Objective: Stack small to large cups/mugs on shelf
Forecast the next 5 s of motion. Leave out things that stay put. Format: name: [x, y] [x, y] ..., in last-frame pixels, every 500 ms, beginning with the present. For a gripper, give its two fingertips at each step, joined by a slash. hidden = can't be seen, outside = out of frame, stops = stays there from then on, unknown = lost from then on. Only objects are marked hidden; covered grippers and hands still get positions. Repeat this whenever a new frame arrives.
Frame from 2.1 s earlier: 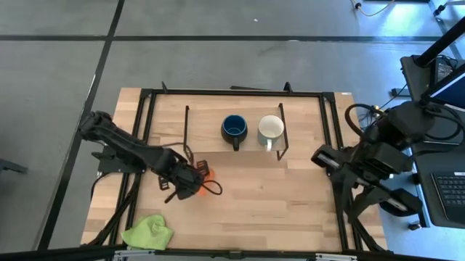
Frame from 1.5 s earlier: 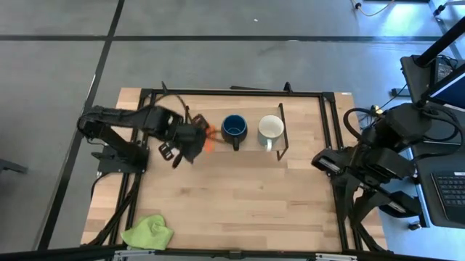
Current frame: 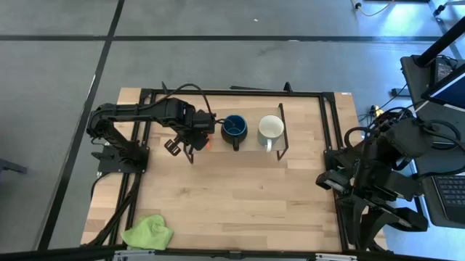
robot's left gripper: [194, 138]/[194, 139] [196, 134]/[194, 137] [195, 129]/[193, 133] [200, 136]/[198, 139] [190, 154]/[190, 154] [184, 165]/[184, 165] [180, 172]/[180, 172] [180, 172]/[180, 173] [180, 172]/[180, 173] [170, 143]/[170, 143] [169, 130]/[169, 130]
robot's right gripper: [364, 252]/[354, 246] [363, 252]/[353, 247] [363, 252]/[353, 247] [302, 230]/[294, 225] [262, 179]/[256, 174] [268, 190]/[262, 182] [275, 205]/[268, 198] [251, 189]/[247, 181] [208, 179]/[209, 174] [211, 164]/[211, 163] [209, 156]/[209, 156]

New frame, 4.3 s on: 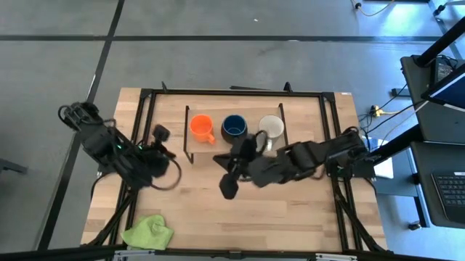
robot's left gripper: [176, 158]/[176, 158] [167, 134]/[167, 135] [170, 123]/[170, 123] [175, 122]/[175, 122] [184, 123]/[184, 123] [190, 120]/[190, 120] [193, 119]/[193, 119] [193, 120]/[193, 120] [190, 120]/[190, 120] stops
robot's right gripper: [213, 157]/[214, 156] [209, 161]/[209, 161] [208, 158]/[208, 158] [210, 155]/[210, 155] [209, 148]/[209, 148] [209, 135]/[209, 135] [204, 127]/[204, 127] [204, 134]/[204, 134] [206, 131]/[206, 131] [215, 149]/[215, 149] [217, 144]/[217, 144]

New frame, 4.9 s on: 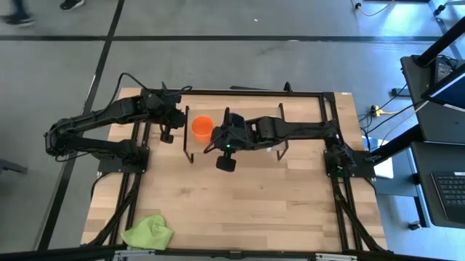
robot's left gripper: [187, 121]/[187, 121] [188, 117]/[188, 118] [189, 116]/[189, 116] [190, 115]/[190, 115] [193, 116]/[193, 116] [193, 116]/[193, 116] [196, 115]/[196, 115] [199, 115]/[199, 115] [203, 115]/[203, 115] stops
robot's right gripper: [217, 143]/[217, 142] [216, 143]/[216, 143] [217, 137]/[217, 137] [215, 140]/[215, 140] [217, 136]/[217, 136] [216, 137]/[216, 137] [211, 137]/[211, 137] [209, 137]/[209, 137] stops

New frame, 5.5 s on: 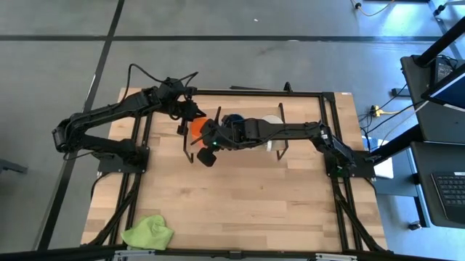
robot's left gripper: [206, 116]/[206, 116] [207, 113]/[207, 114] [201, 110]/[201, 111] [182, 116]/[181, 117] [173, 159]/[173, 159] [152, 208]/[150, 209] [146, 211]/[144, 212] [164, 184]/[162, 186] [183, 161]/[182, 162] [186, 140]/[186, 142] [185, 132]/[185, 133]
robot's right gripper: [205, 138]/[205, 138] [204, 141]/[204, 140] [204, 138]/[205, 136] [217, 112]/[217, 110] [286, 169]/[285, 167] [312, 229]/[311, 226] [317, 220]/[316, 218] [315, 190]/[313, 188] [309, 171]/[308, 169] [300, 155]/[299, 153] [296, 145]/[295, 143]

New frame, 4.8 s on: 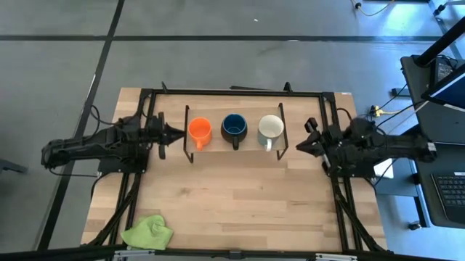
robot's left gripper: [186, 134]/[186, 135] [185, 130]/[185, 132] [189, 135]/[189, 136] [189, 137]/[189, 138] [189, 137]/[189, 139] [189, 137]/[189, 138] [189, 136]/[189, 137] [185, 124]/[186, 125] [188, 135]/[188, 137] [190, 145]/[190, 146] [190, 154]/[189, 155]
robot's right gripper: [296, 149]/[295, 147] [296, 143]/[296, 141] [293, 143]/[292, 142] [287, 145]/[286, 143] [286, 141]/[286, 139] [288, 128]/[289, 127] stops

